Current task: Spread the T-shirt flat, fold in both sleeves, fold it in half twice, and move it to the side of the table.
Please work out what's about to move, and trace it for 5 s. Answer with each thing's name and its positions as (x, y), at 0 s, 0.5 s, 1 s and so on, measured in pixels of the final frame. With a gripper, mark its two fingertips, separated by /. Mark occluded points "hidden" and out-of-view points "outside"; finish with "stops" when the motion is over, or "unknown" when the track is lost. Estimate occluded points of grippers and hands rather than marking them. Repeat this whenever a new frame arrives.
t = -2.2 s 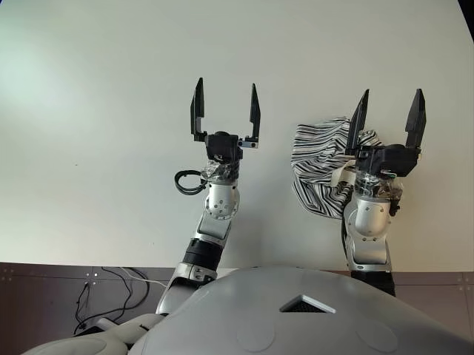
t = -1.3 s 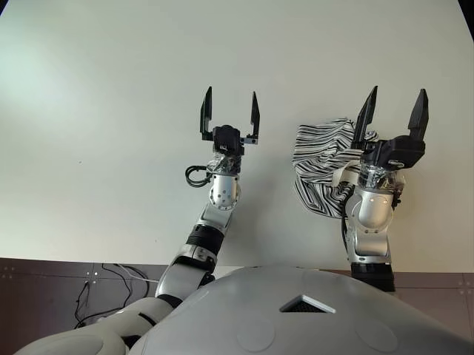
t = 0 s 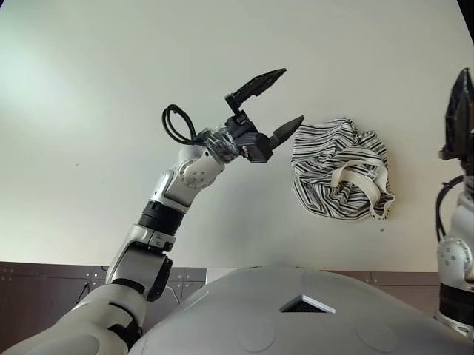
black and white striped T-shirt: (341, 170) (341, 169) (292, 146) (277, 139) (273, 139) (274, 136) (282, 128) (292, 124) (280, 144) stops
left gripper: (286, 70)/(304, 115) (314, 106)/(311, 141) (242, 97)/(241, 129) (227, 101)/(233, 136) (235, 107)/(244, 144) (249, 134)/(255, 169) (259, 163)/(262, 196) (230, 157)/(234, 190) (190, 138)/(204, 174) (196, 122)/(218, 161) (199, 125)/(221, 163)
right gripper: (466, 69)/(473, 71) (407, 113)/(448, 91) (341, 138)/(374, 107) (310, 161)/(334, 130) (284, 188)/(300, 158) (298, 151)/(314, 123) (332, 88)/(353, 64) (362, 84)/(386, 60) (337, 143)/(355, 115) (317, 130)/(326, 97) (317, 140)/(318, 111)

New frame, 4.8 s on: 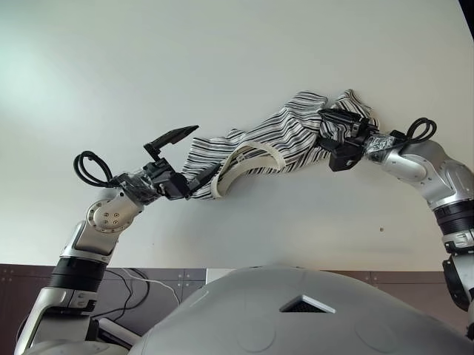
black and white striped T-shirt: (281, 144) (281, 144) (280, 144) (280, 143) (280, 143) (281, 145) (282, 147) (285, 146) (293, 133) (285, 35) (263, 1)
left gripper: (199, 126)/(221, 163) (199, 125)/(221, 161) (204, 129)/(225, 165) (204, 145)/(222, 181) (200, 170)/(214, 205) (200, 177)/(209, 208) (203, 173)/(205, 198) (204, 163)/(201, 183) (195, 134)/(194, 146) outside outside
right gripper: (317, 141)/(318, 112) (316, 139)/(318, 109) (311, 136)/(309, 105) (312, 126)/(309, 102) (318, 112)/(315, 100) (325, 116)/(322, 108) (334, 132)/(331, 123) (345, 139)/(342, 127) (364, 104)/(363, 89) outside outside

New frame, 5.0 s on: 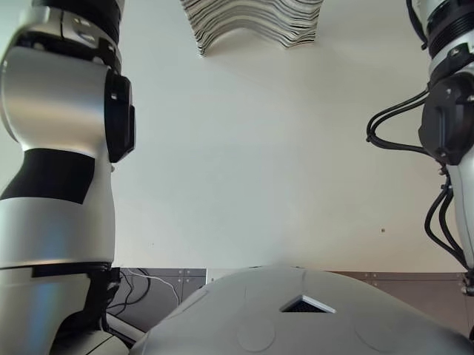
black and white striped T-shirt: (263, 1) (270, 65) (263, 130) (264, 135) (264, 137) (263, 143) (265, 149) (277, 149) (272, 149) (259, 150) (253, 150)
left gripper: outside (207, 90)/(205, 99) (202, 184)/(200, 194) (182, 170)/(190, 186) (168, 99)/(189, 127) (169, 129)/(185, 153) (159, 145)/(176, 165) (162, 129)/(183, 150) (193, 123)/(208, 148) (178, 140)/(191, 162) (164, 120)/(180, 143)
right gripper: outside (355, 44)/(356, 31) (338, 175)/(337, 165) (347, 184)/(353, 163) (344, 151)/(359, 119) (357, 161)/(372, 132) (365, 172)/(379, 145) (356, 166)/(368, 135) (333, 134)/(347, 102) (314, 95)/(327, 72) (307, 110)/(320, 87)

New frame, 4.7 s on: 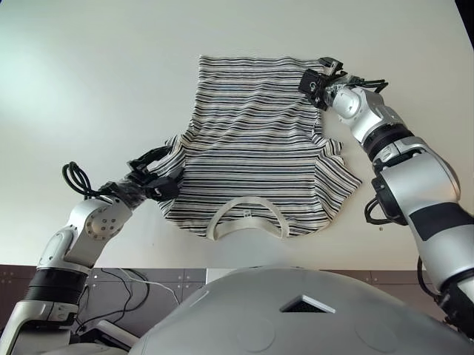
left gripper: (172, 146)/(184, 167) (159, 102)/(177, 127) (147, 58)/(170, 88) (171, 50)/(189, 79) (205, 52)/(214, 79) (232, 53)/(234, 78) outside outside (144, 168)/(163, 187) (160, 186)/(166, 205) (161, 162)/(163, 183)
right gripper: (307, 80)/(319, 60) (307, 130)/(320, 105) (307, 179)/(321, 149) (314, 179)/(327, 149) (323, 165)/(334, 137) (327, 155)/(338, 127) (311, 158)/(329, 123) (289, 154)/(313, 115) (266, 138)/(289, 102) (285, 144)/(307, 109) (297, 150)/(321, 118)

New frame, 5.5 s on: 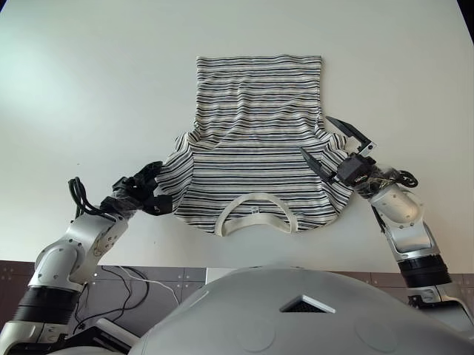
left gripper: (162, 162)/(161, 180) (162, 163)/(161, 171) (184, 157)/(182, 164) (205, 151)/(203, 158) (227, 166)/(230, 174) (218, 155)/(225, 171) (205, 145)/(220, 168) (184, 129)/(212, 158) (164, 110)/(204, 140) (163, 106)/(205, 136) (167, 104)/(209, 135)
right gripper: (300, 147)/(326, 116) (300, 151)/(326, 120) (305, 151)/(332, 121) (311, 150)/(338, 122) (319, 143)/(347, 115) (368, 144)/(404, 112) (362, 193)/(380, 166) (360, 188)/(371, 161) (357, 182)/(365, 154) (357, 176)/(358, 165) (354, 170)/(353, 163)

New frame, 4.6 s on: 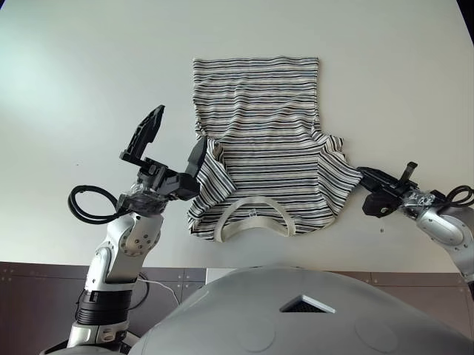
black and white striped T-shirt: (263, 149) (263, 149) (261, 149) (257, 149) (257, 149) (257, 149) (257, 150) (256, 152) (256, 154) (256, 151) (255, 132)
left gripper: (164, 105)/(206, 135) (167, 104)/(209, 135) (173, 104)/(213, 135) (181, 116)/(216, 147) (174, 150)/(197, 180) (167, 183)/(179, 213) (176, 200)/(182, 224) (190, 212)/(191, 229) (203, 225)/(200, 233) (202, 199)/(199, 207) (198, 132)/(197, 139)
right gripper: (357, 175)/(357, 168) (353, 169)/(352, 161) (342, 167)/(339, 159) (313, 181)/(310, 172) (326, 194)/(324, 179) (338, 207)/(339, 186) (338, 209)/(337, 192) (335, 209)/(333, 197) (332, 209)/(328, 202) (332, 193)/(329, 186) (325, 136)/(325, 128)

